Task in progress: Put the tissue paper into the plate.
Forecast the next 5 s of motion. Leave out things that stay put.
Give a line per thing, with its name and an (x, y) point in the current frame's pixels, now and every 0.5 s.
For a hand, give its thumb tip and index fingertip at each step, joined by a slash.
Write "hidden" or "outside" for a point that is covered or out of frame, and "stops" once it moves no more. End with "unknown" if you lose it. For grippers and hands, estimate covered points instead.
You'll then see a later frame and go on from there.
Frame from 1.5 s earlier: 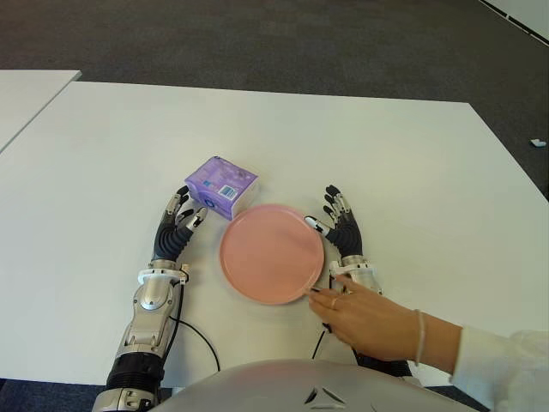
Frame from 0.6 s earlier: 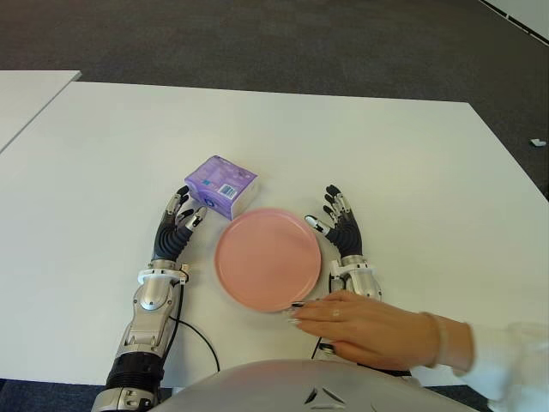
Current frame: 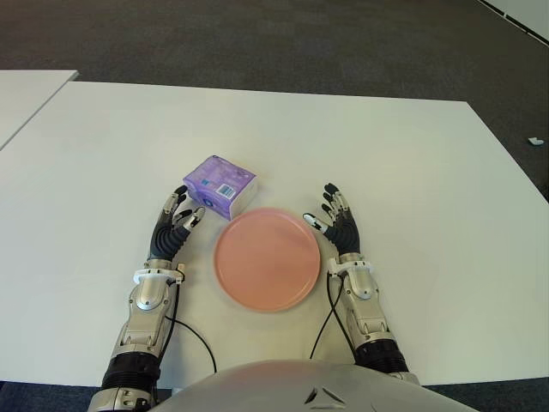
left robot hand: (202, 209)/(184, 187) (190, 188)/(169, 159) (177, 167)/(153, 132) (186, 158)/(166, 110) (200, 151)/(185, 89) (214, 184)/(226, 135) (208, 208)/(232, 167) (206, 215)/(231, 176) (202, 217)/(227, 179) (204, 208)/(225, 167) (208, 205)/(227, 163)

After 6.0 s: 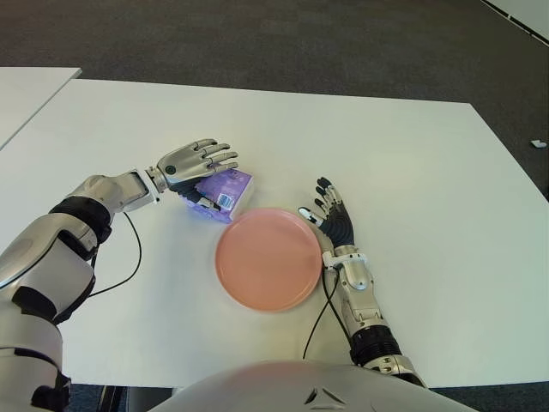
purple tissue pack: (217, 192) (216, 193) (211, 195) (201, 197) stops
left robot hand: (220, 209)/(237, 165) (220, 210)/(236, 169) (215, 213)/(231, 172) (205, 214)/(222, 172) (203, 200)/(220, 155) (201, 190)/(218, 140) (201, 195)/(218, 145) (199, 219)/(217, 172) (199, 221)/(217, 176) (201, 219)/(218, 175) (201, 216)/(218, 171)

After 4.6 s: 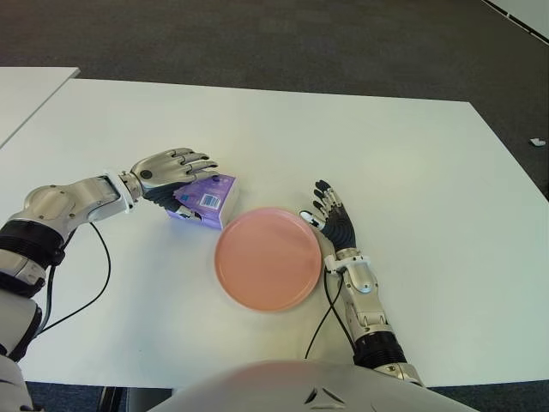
purple tissue pack: (201, 197) (201, 197) (201, 197) (205, 196) (208, 194) (210, 193) (210, 192) (210, 191) (210, 190) stops
left robot hand: (201, 218)/(218, 174) (202, 215)/(218, 171) (201, 218)/(218, 173) (212, 218)/(226, 174) (219, 217)/(231, 173) (221, 215)/(232, 172) (222, 214)/(232, 171) (222, 214)/(232, 170) (223, 211)/(230, 169) (225, 208)/(228, 168) (227, 205)/(227, 167)

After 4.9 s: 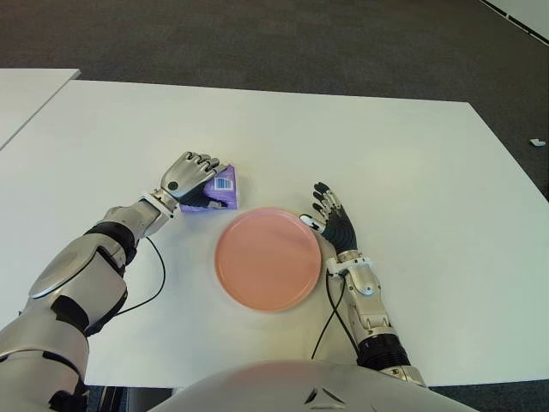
purple tissue pack: (210, 187) (209, 185) (213, 157) (240, 144) (263, 218) (261, 239) (255, 248) (256, 245) (254, 248) (251, 252) (250, 253)
left robot hand: (226, 205)/(227, 167) (228, 202)/(224, 164) (235, 173)/(223, 128) (263, 167)/(248, 106) (280, 244)/(286, 184) (276, 264)/(289, 210) (268, 271)/(284, 223) (269, 267)/(285, 221) (267, 270)/(284, 223) (267, 276)/(283, 226) (267, 277)/(288, 224)

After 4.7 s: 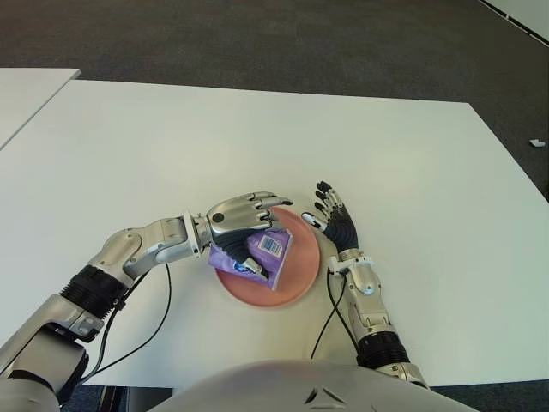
left robot hand: (268, 278)/(283, 227) (267, 277)/(291, 221) (267, 276)/(298, 216) (268, 268)/(298, 208) (268, 267)/(295, 207) (259, 243)/(282, 178) (251, 218)/(269, 148) (243, 194)/(256, 119) (200, 133)/(198, 73) (187, 121)/(176, 77) (206, 156)/(192, 118)

